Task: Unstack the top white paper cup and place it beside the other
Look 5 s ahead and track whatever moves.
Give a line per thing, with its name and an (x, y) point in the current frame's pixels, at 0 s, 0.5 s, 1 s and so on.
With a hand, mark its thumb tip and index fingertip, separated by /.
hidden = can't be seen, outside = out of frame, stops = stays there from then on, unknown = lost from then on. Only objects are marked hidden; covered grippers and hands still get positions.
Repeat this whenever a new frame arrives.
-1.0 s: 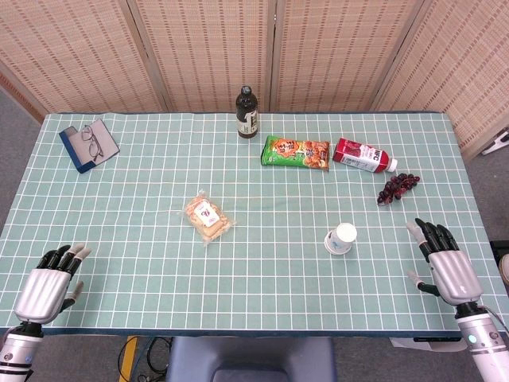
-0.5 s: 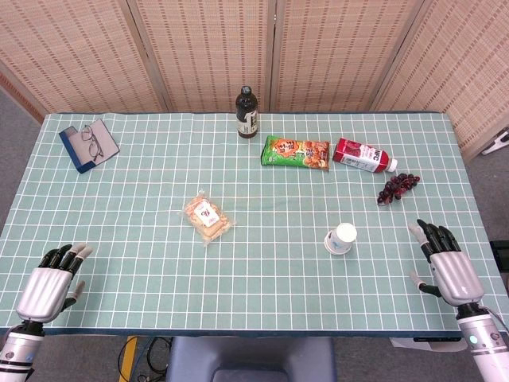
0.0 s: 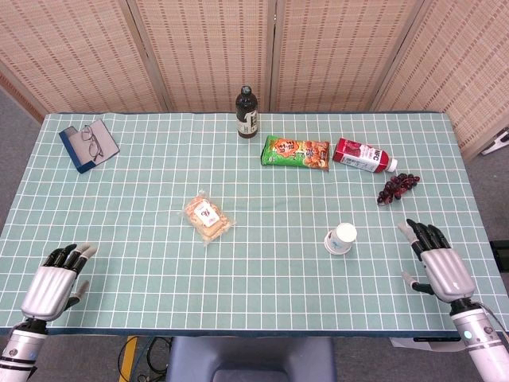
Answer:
white paper cup: (341, 238) (341, 238) (341, 238) (341, 238) (341, 238) (341, 238) (341, 236) (343, 230) (356, 223) (386, 231) (394, 241)
right robot hand: (403, 273)/(399, 224) (376, 263)/(367, 214) (357, 252)/(346, 207) (352, 247)/(340, 210) (350, 247)/(337, 215) (349, 245)/(338, 218) (350, 243)/(340, 216) (351, 240)/(341, 212) (365, 236)/(354, 206) (394, 243)/(384, 213) (402, 251)/(395, 223)

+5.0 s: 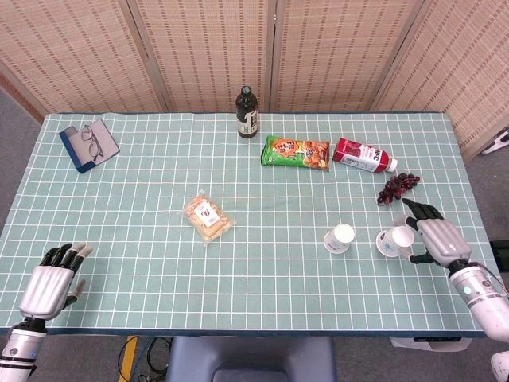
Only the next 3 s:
white paper cup: (394, 241) (391, 240) (384, 238) stops
right robot hand: (402, 251)/(395, 223) (398, 248)/(391, 222) (391, 245)/(383, 219) (395, 247)/(386, 207) (410, 252)/(403, 201) (430, 265)/(431, 217) (429, 268)/(431, 219)

